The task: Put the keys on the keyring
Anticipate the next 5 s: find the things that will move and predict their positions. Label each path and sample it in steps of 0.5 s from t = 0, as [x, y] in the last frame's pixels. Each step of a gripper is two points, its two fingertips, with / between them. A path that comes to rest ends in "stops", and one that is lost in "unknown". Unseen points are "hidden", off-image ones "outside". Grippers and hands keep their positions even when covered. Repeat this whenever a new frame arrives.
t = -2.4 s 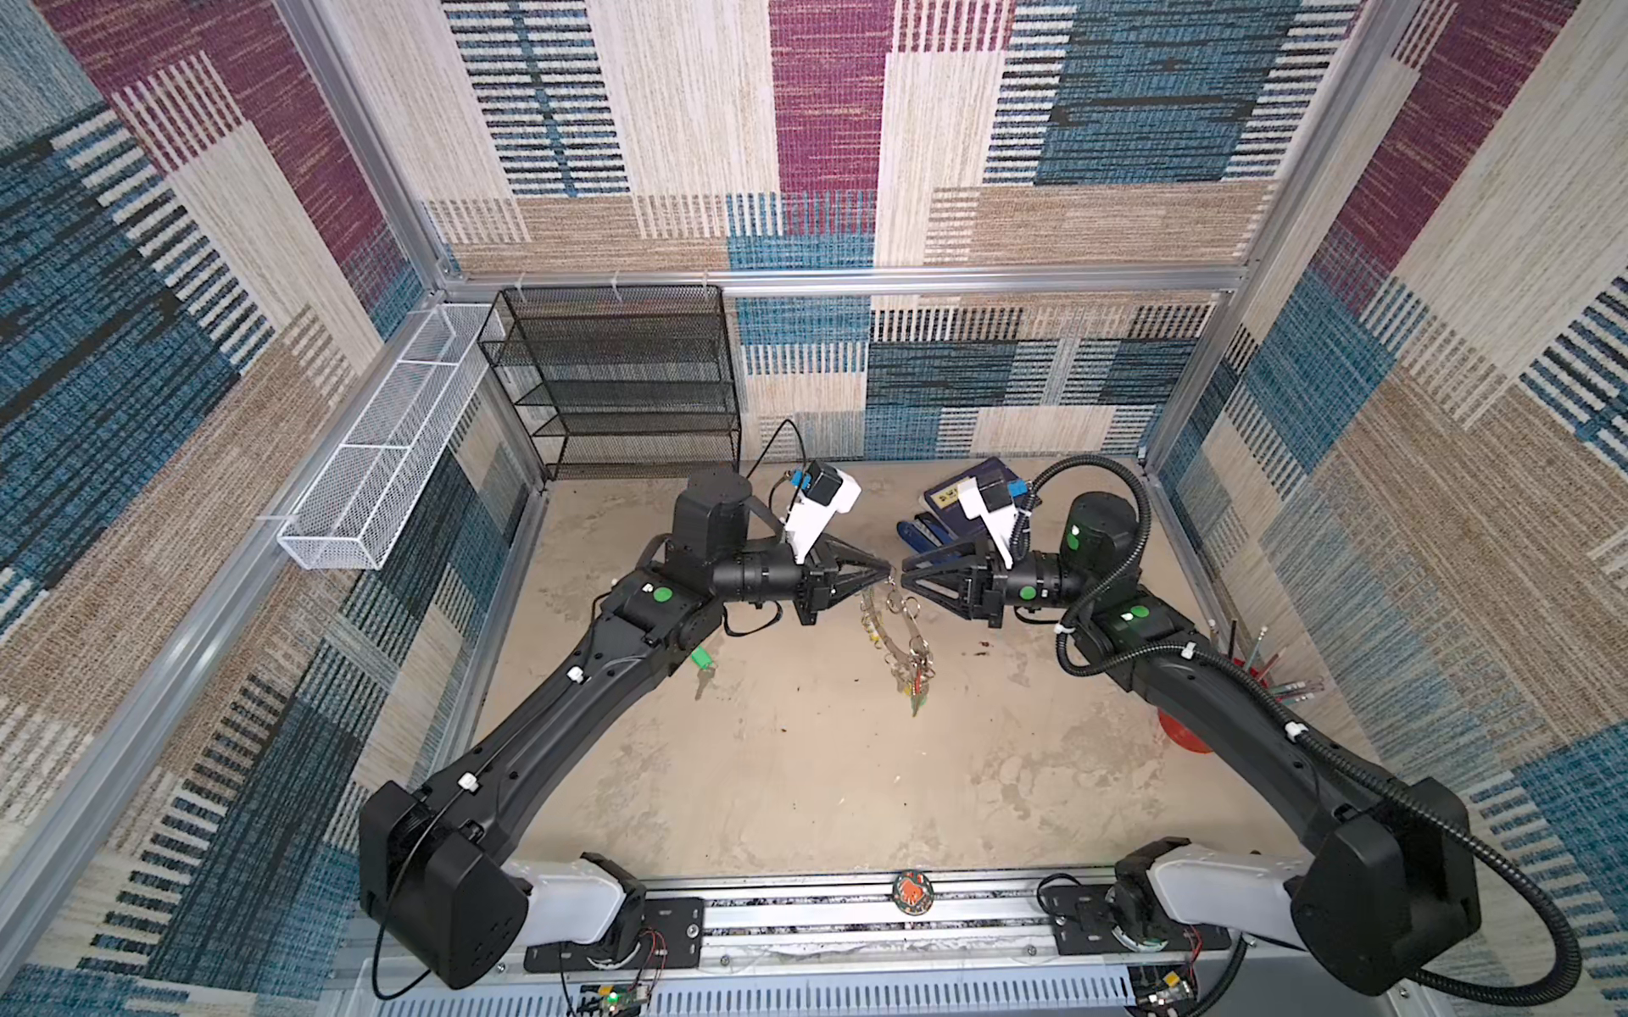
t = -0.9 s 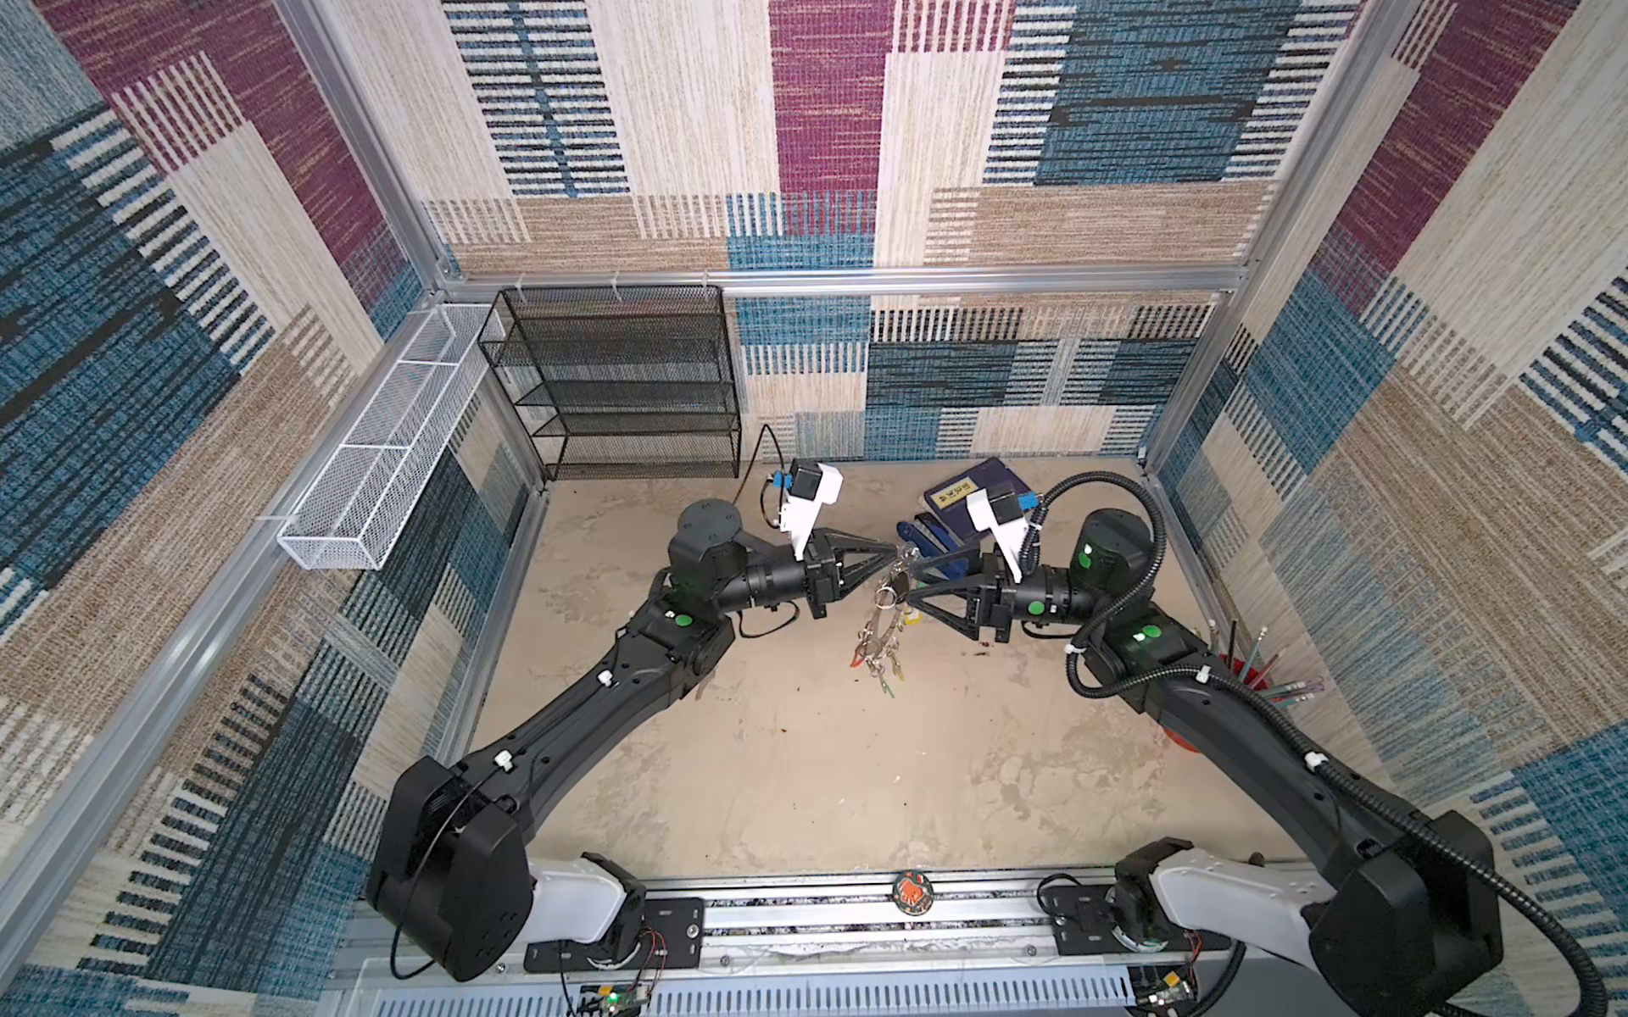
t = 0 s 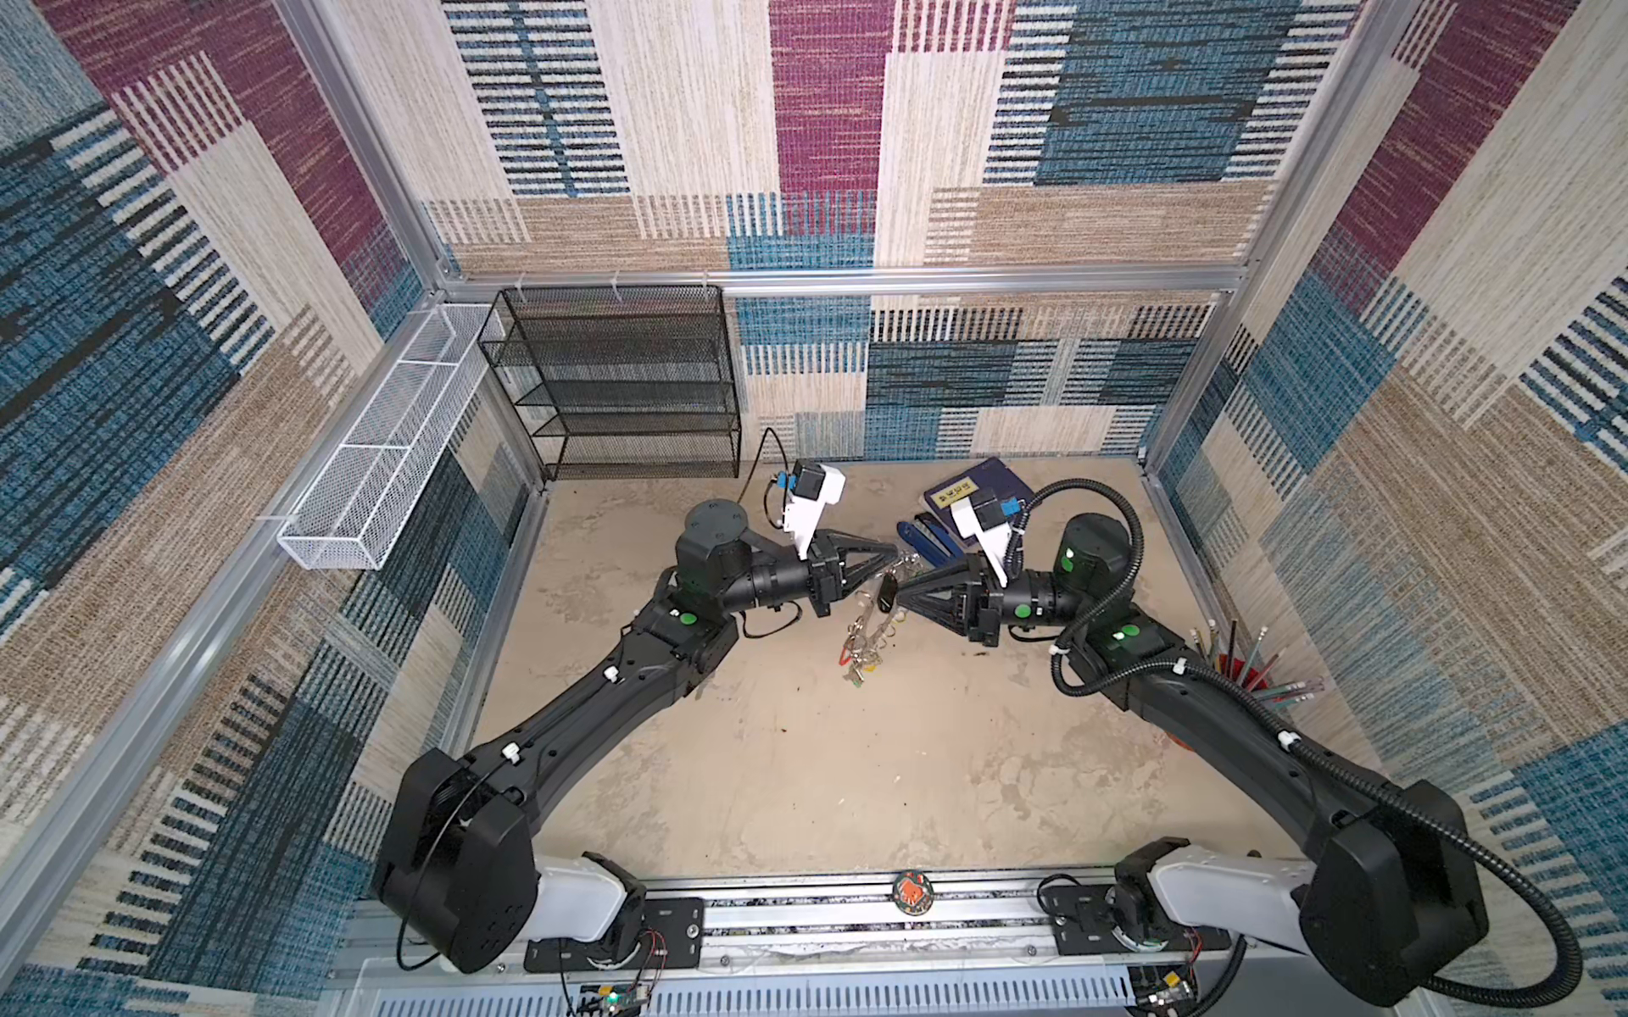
left gripper: [898, 549]/[898, 554] [896, 548]/[896, 553] [893, 547]/[893, 552] [892, 546]/[892, 551] [888, 544]/[888, 549] [885, 542]/[885, 547] [883, 539]/[883, 544] [880, 534]/[880, 539] stops

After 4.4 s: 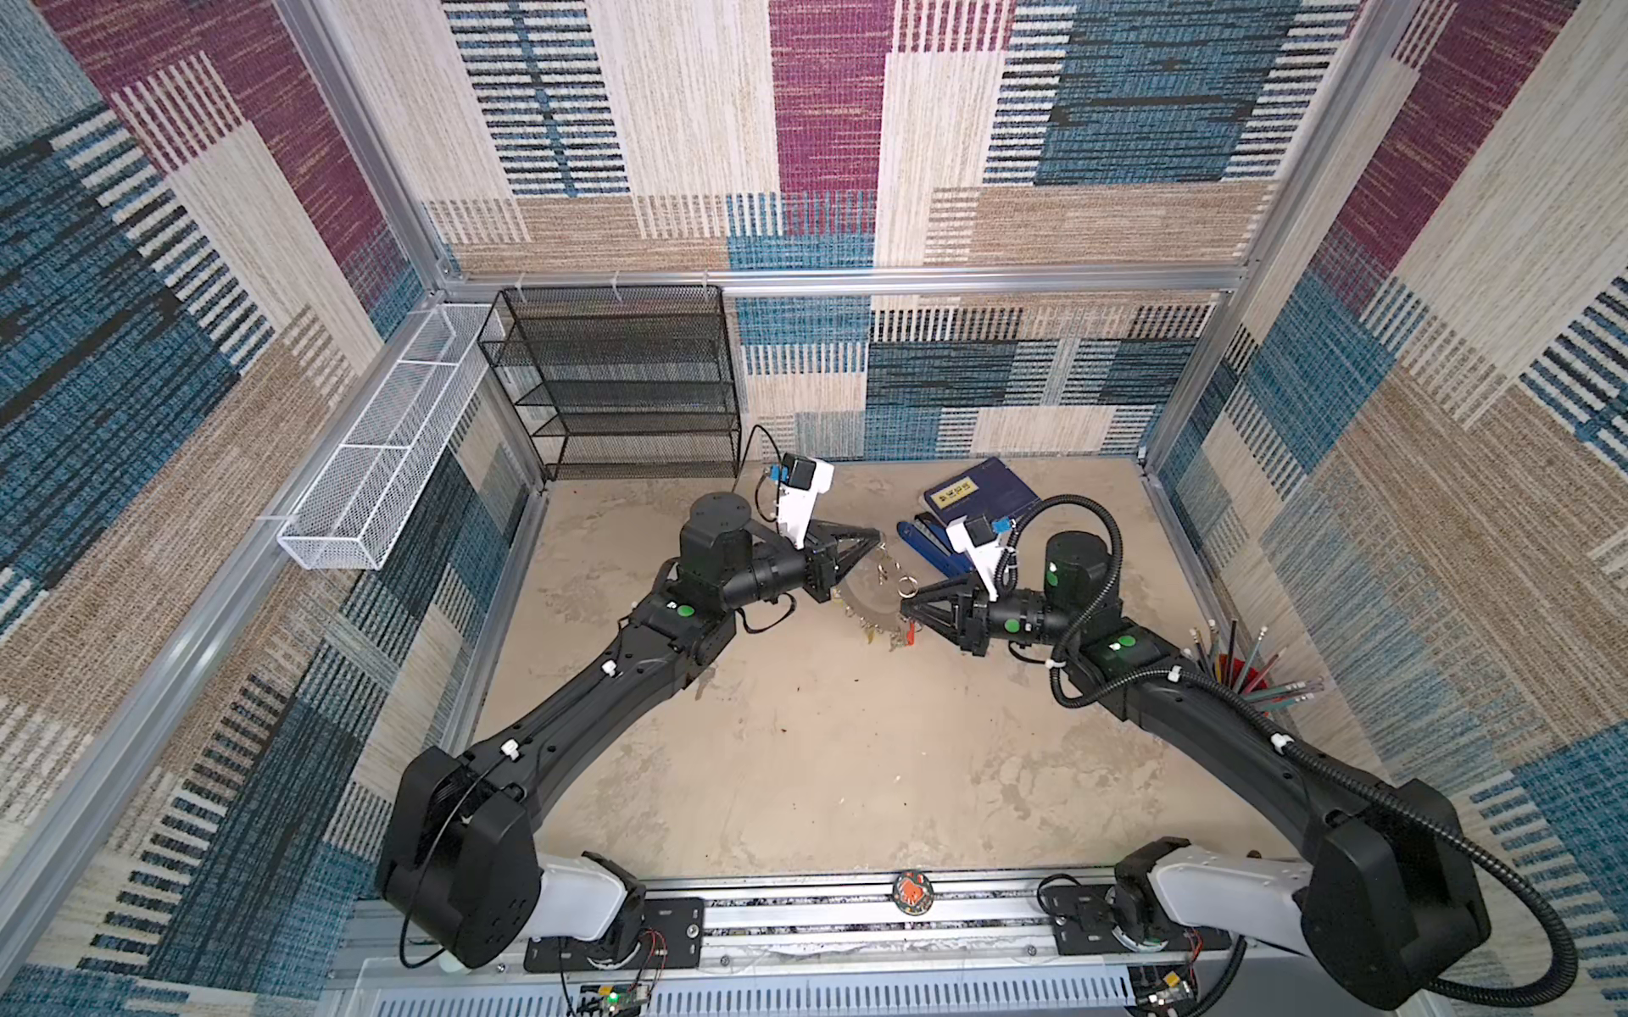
left gripper: [880, 531]/[880, 536] [875, 529]/[875, 536] [865, 524]/[865, 531] [846, 530]/[844, 541] [878, 594]/[878, 605] [899, 579]/[901, 591] [902, 574]/[902, 587] [901, 572]/[901, 585] [896, 572]/[896, 583] [888, 567]/[888, 576] [876, 555]/[876, 561]

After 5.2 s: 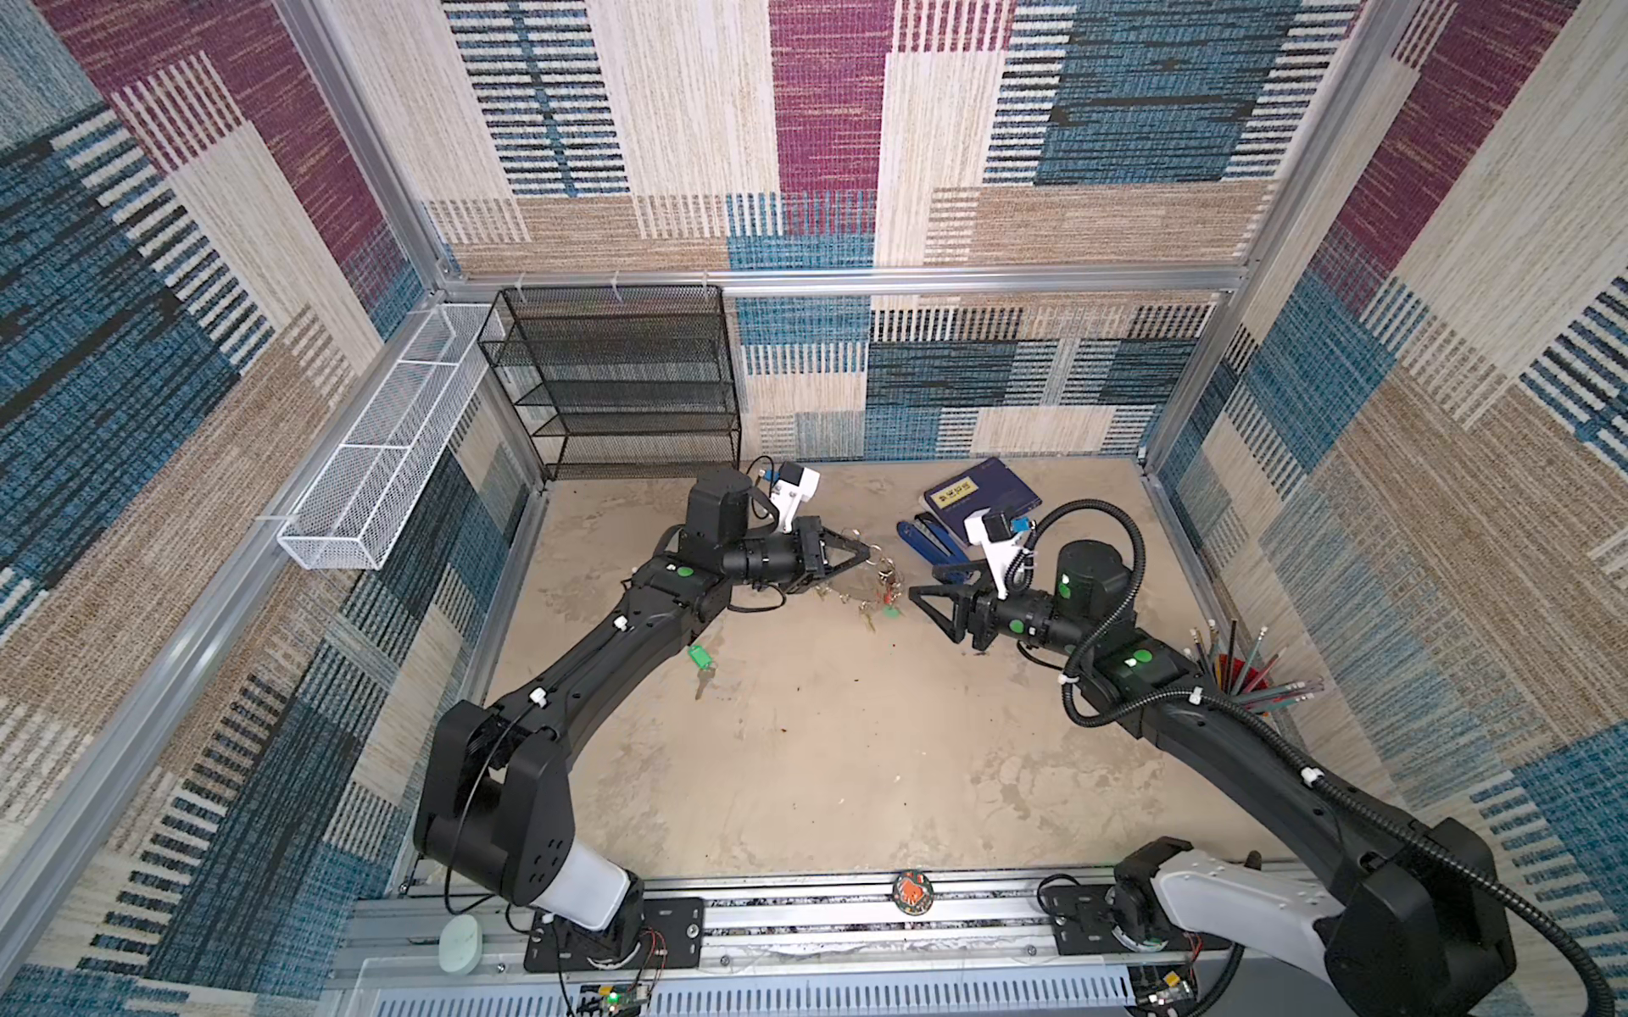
large metal keyring with keys: [860, 580] [863, 608] [861, 632] [853, 639] [852, 641] [848, 624] [842, 595] [845, 606] [849, 617] stops
left gripper: [870, 549]/[870, 554] [866, 570]/[866, 575] [860, 588]/[860, 593] [855, 591]/[855, 596] [856, 594]/[856, 599] [857, 593]/[857, 598] [857, 590]/[857, 595] [857, 588]/[857, 593] [857, 586]/[857, 592] [857, 585]/[857, 590] [845, 570]/[842, 577]
right gripper: [911, 587]/[911, 600] [908, 587]/[894, 607] [898, 592]/[874, 615] [870, 597]/[855, 617] [861, 595]/[848, 612] [863, 595]/[853, 607] [867, 595]/[862, 603] [874, 597]/[867, 603] [881, 598]/[871, 604] [888, 600]/[875, 605] [900, 567]/[923, 613]

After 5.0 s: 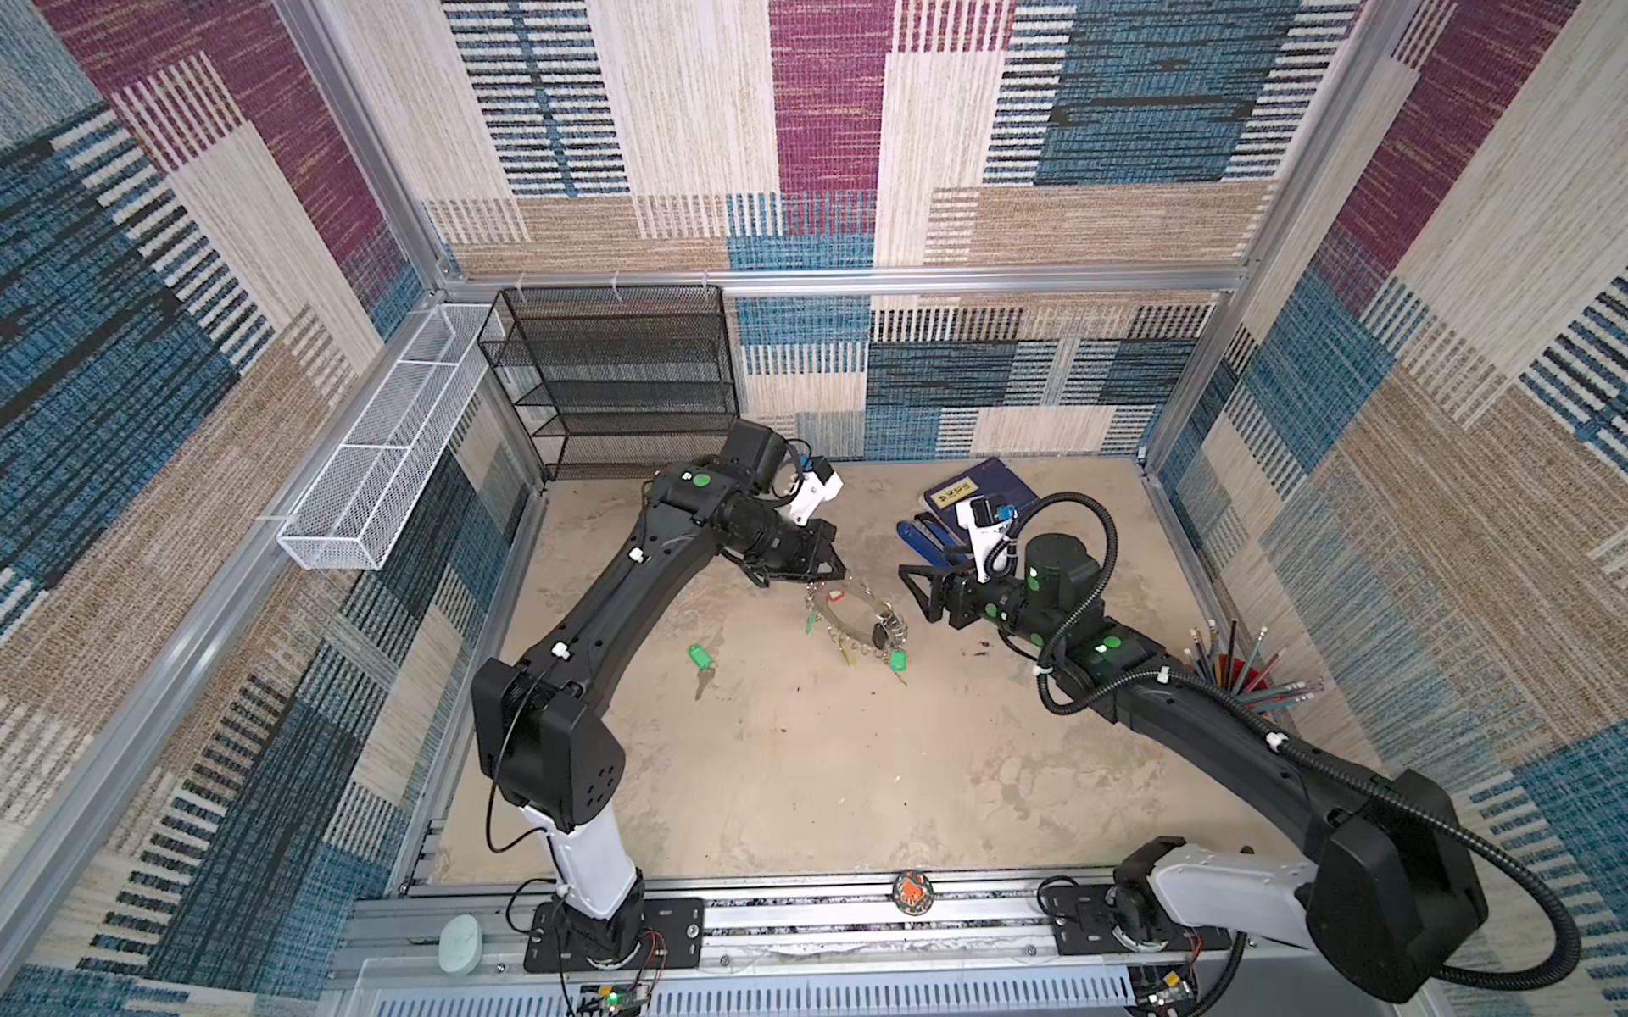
large metal keyring with keys: [855, 618] [852, 640] [876, 623] [887, 618] [885, 629] [883, 641] [891, 635] [886, 643] [876, 656] stops
left gripper: [845, 570]/[842, 577] [854, 583]/[852, 590] [873, 573]/[873, 578] [883, 566]/[883, 571] [887, 575]/[887, 580] [890, 583]/[890, 588] [892, 583]/[892, 588] [886, 584]/[887, 595] [878, 585]/[880, 605] stops
right gripper: [900, 567]/[923, 613] [904, 574]/[924, 610] [910, 577]/[908, 588] [924, 565]/[915, 592] [917, 567]/[911, 591] [910, 569]/[907, 590] [900, 580]/[900, 590] [893, 588]/[893, 596] [886, 595]/[886, 603] stops

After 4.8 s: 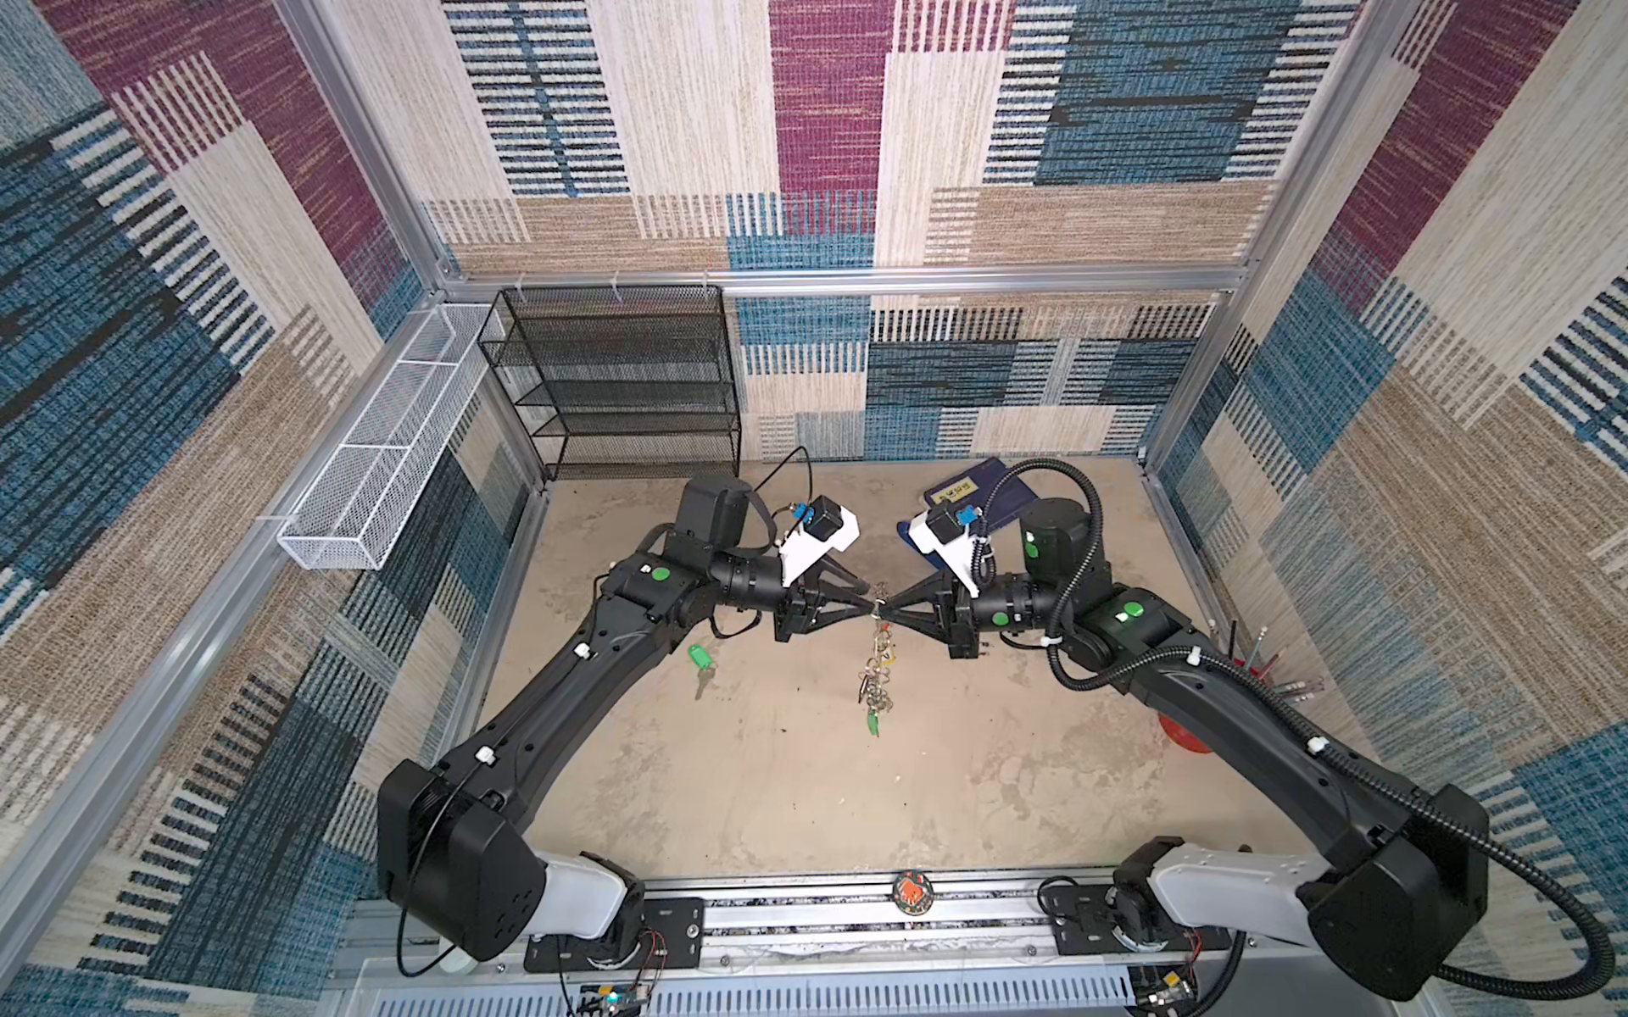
large metal keyring with keys: [878, 661] [870, 666] [870, 659] [874, 646] [886, 642] [891, 648] [909, 639] [920, 631] [919, 631] stops
left gripper: [870, 590]/[872, 610] [878, 603]/[878, 610] [875, 610]/[875, 615] [879, 592]/[879, 597] [891, 588]/[891, 594] stops
right gripper: [878, 605]/[878, 613] [880, 605]/[880, 613] [900, 585]/[895, 605] [899, 590]/[895, 605] [898, 588]/[897, 599] [899, 583]/[899, 593] [914, 570]/[907, 585] [920, 566]/[910, 582] [914, 573]/[908, 585] [908, 580]/[906, 589] [903, 586]/[903, 593]

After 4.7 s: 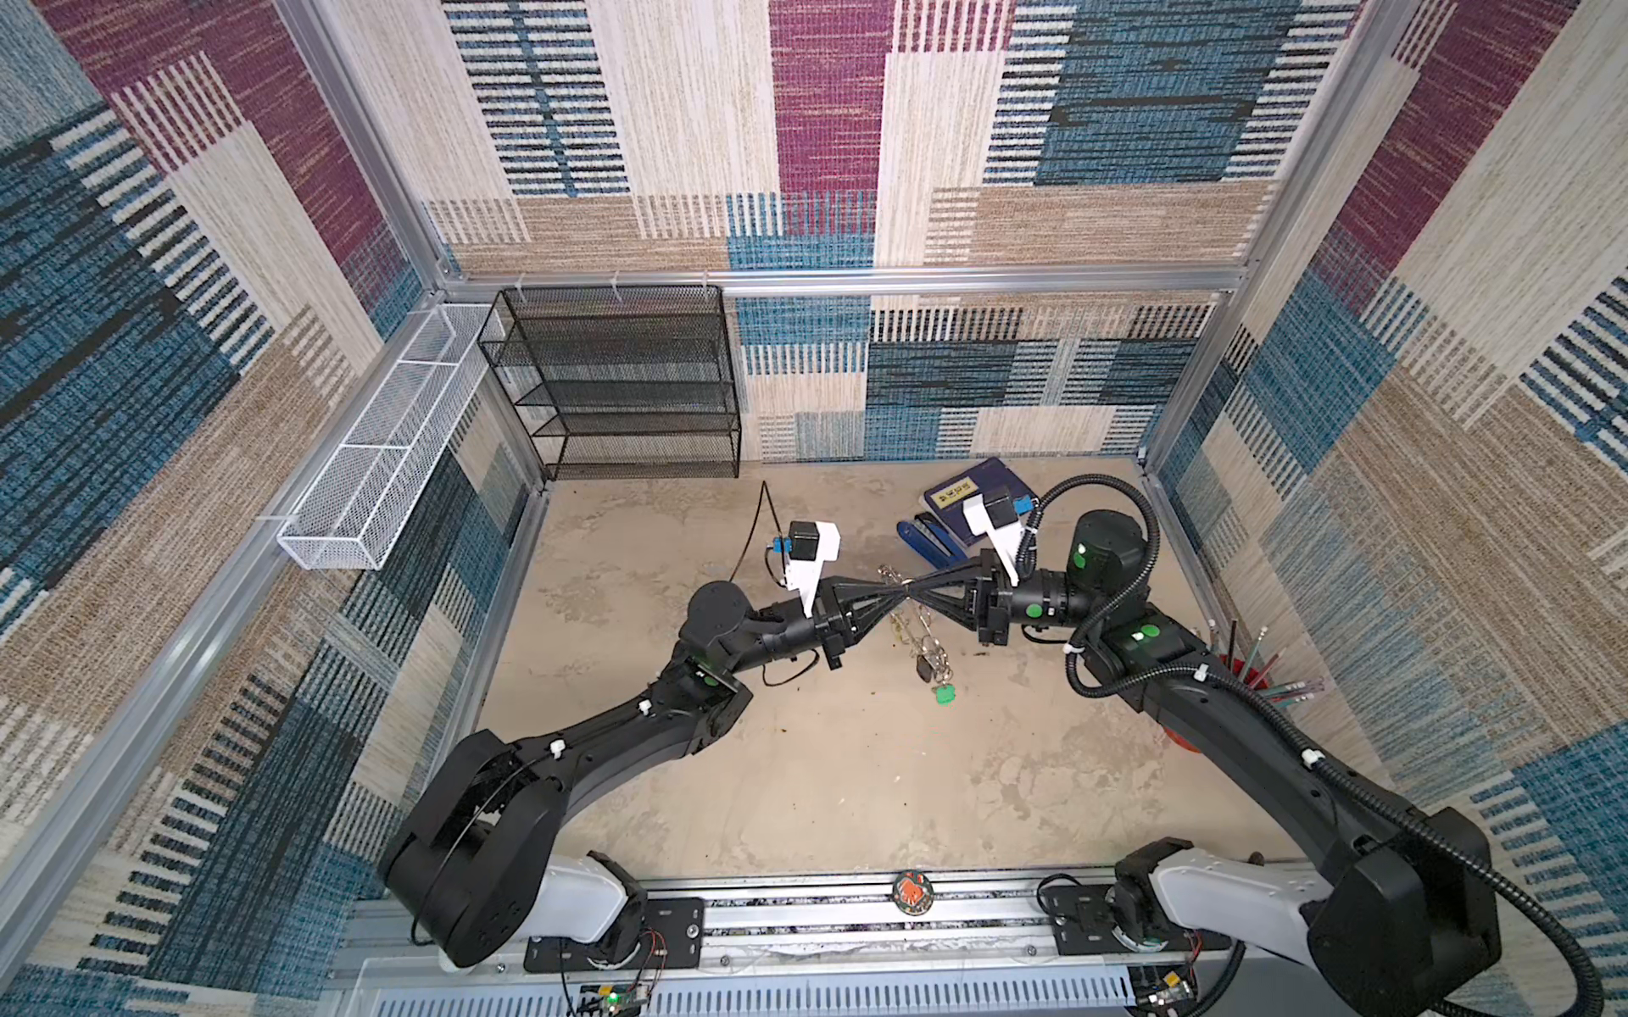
large metal keyring with keys: [918, 631] [904, 644] [889, 658] [879, 663] [880, 656] [881, 659] [882, 649] stops
left gripper: [906, 587]/[906, 592] [896, 590]/[898, 605] [886, 593]/[890, 618] [880, 595]/[885, 622] [883, 598]/[886, 614] [888, 603]/[888, 608] stops

